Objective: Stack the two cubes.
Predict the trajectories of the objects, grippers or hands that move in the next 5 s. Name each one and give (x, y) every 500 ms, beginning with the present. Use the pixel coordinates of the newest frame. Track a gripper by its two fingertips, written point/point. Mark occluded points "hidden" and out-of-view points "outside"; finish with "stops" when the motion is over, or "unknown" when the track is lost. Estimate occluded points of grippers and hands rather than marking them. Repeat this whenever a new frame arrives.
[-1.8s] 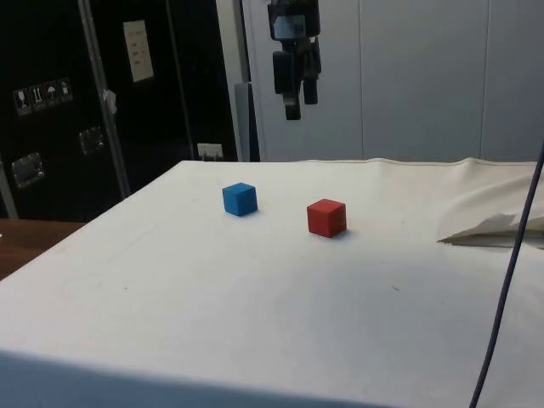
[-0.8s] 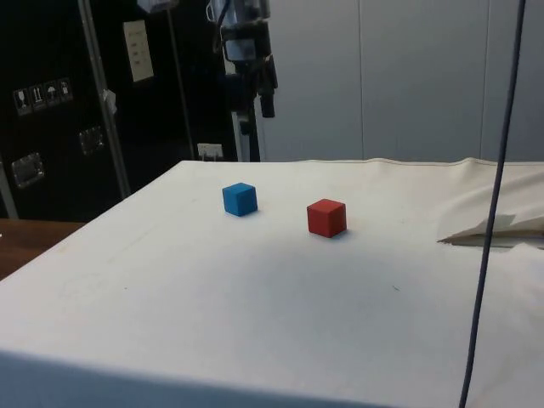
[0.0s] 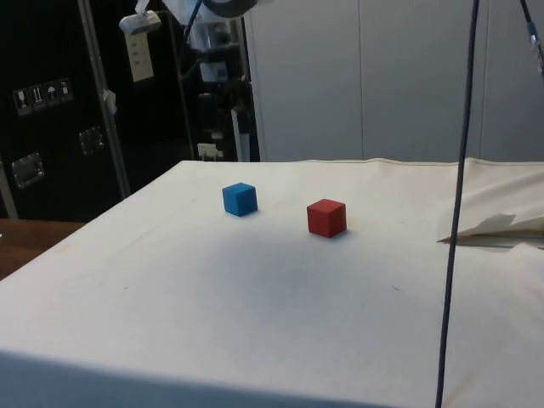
blue cube: (240, 199) (240, 199) (240, 199) (240, 199) (240, 199) (240, 199) (240, 199) (240, 199) (240, 199) (240, 198) (241, 188)
black robot gripper: (221, 150)/(245, 133) (218, 167)/(244, 150) (216, 179)/(246, 162) (216, 185)/(250, 168) (215, 188)/(250, 172) (213, 190)/(250, 176) (216, 190)/(252, 176) (216, 191)/(252, 176) (216, 198)/(251, 183) (221, 203)/(252, 189) (226, 193)/(252, 179)

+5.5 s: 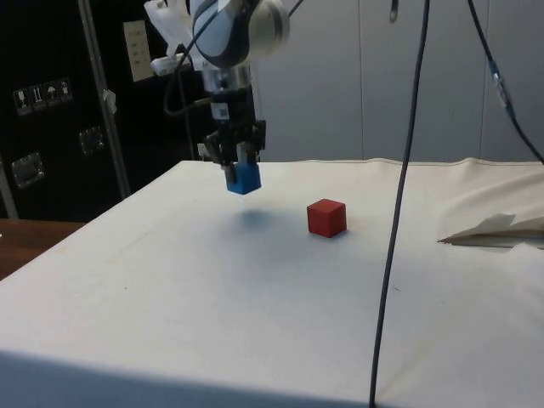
blue cube: (243, 178) (250, 156) (259, 142) (268, 138) (277, 142) (288, 147) (302, 156) (316, 165) (323, 175) (325, 185) (328, 186)
black robot gripper: (232, 182)/(252, 170) (239, 159)/(259, 147) (249, 144)/(268, 132) (258, 140)/(277, 128) (268, 145)/(287, 132) (278, 151)/(297, 136) (293, 161)/(310, 145) (308, 170)/(324, 154) (315, 180)/(331, 164) (316, 190)/(334, 173) (318, 191)/(337, 174)

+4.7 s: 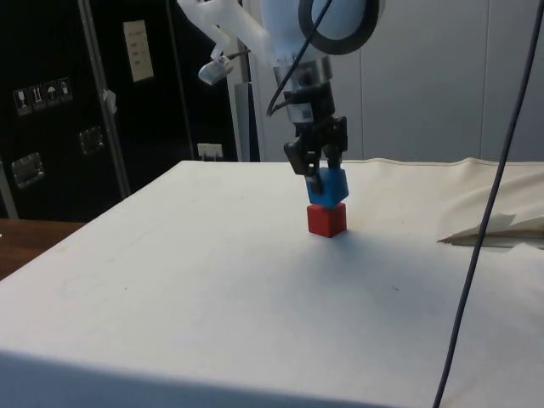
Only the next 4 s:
black robot gripper: (317, 192)/(336, 175) (317, 192)/(336, 175) (311, 196)/(332, 178) (309, 196)/(336, 178) (306, 189)/(337, 170) (298, 172)/(332, 152) (291, 153)/(325, 133) (286, 134)/(317, 114) (284, 124)/(312, 105)

